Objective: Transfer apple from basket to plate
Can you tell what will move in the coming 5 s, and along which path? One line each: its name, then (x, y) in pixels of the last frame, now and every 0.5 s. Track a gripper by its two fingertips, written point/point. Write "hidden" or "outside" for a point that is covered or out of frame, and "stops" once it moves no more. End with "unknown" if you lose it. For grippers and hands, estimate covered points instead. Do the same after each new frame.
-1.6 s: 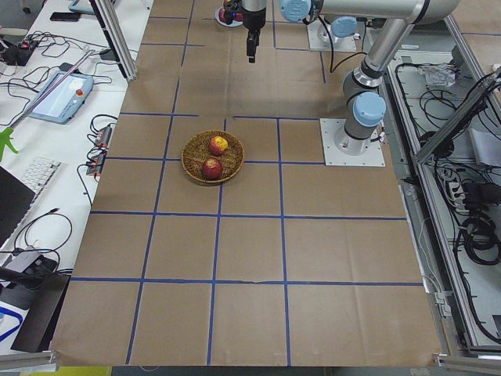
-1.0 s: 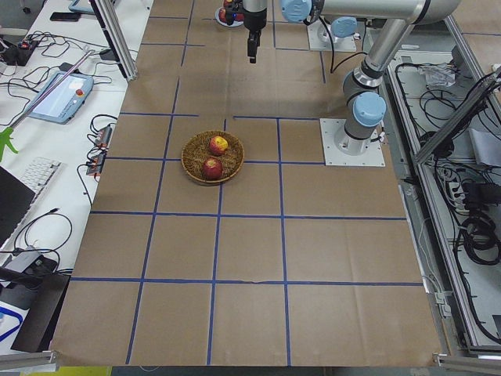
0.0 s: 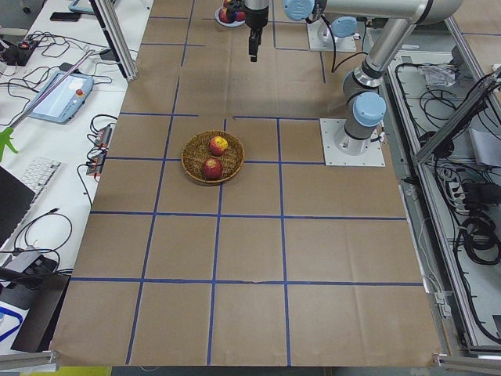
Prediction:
red-yellow apple: (218, 145) (218, 145) (218, 145) (218, 145) (218, 145) (218, 145) (218, 145) (218, 135) (220, 112) (222, 88) (223, 73)
robot's left gripper: (254, 62)/(258, 46) (254, 63)/(257, 47) (233, 89)/(240, 74) (216, 126)/(223, 110) (211, 145)/(218, 129) (214, 153)/(220, 137) (216, 154)/(221, 140) (215, 150)/(218, 141) (212, 116)/(215, 107) (220, 87)/(222, 79) (221, 76)/(222, 69)

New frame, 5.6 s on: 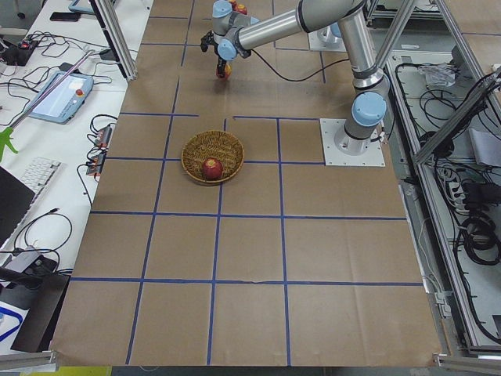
robot's left gripper: (222, 78)/(224, 71) (223, 79)/(225, 73) (225, 79)/(227, 69) (225, 64)/(228, 52) (237, 50)/(241, 36) (246, 56)/(249, 41) (249, 60)/(251, 45) (250, 61)/(252, 46) (249, 60)/(251, 45) (251, 57)/(254, 42) (252, 57)/(255, 42)
robot's right gripper: outside outside outside outside outside outside (223, 2)/outside (219, 33)/(222, 21) (218, 56)/(221, 44) (218, 67)/(220, 55) (220, 74)/(222, 62)

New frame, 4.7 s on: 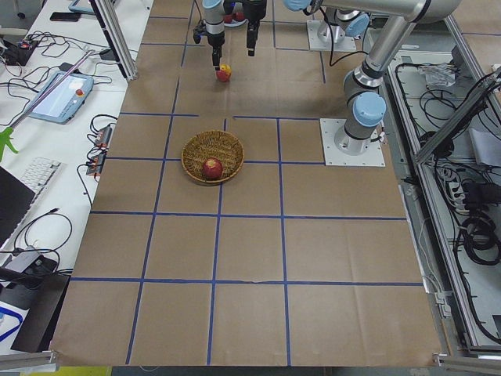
red-yellow apple: (224, 73) (224, 73) (223, 72) (222, 71) (217, 42) hidden hidden hidden hidden hidden hidden
robot's right gripper: (219, 70)/(221, 58) (221, 76)/(223, 64) (223, 79)/(225, 70) (223, 77)/(224, 71) (216, 55)/(217, 49) (214, 10)/(216, 5) outside outside (231, 2)/outside (232, 4)/outside outside

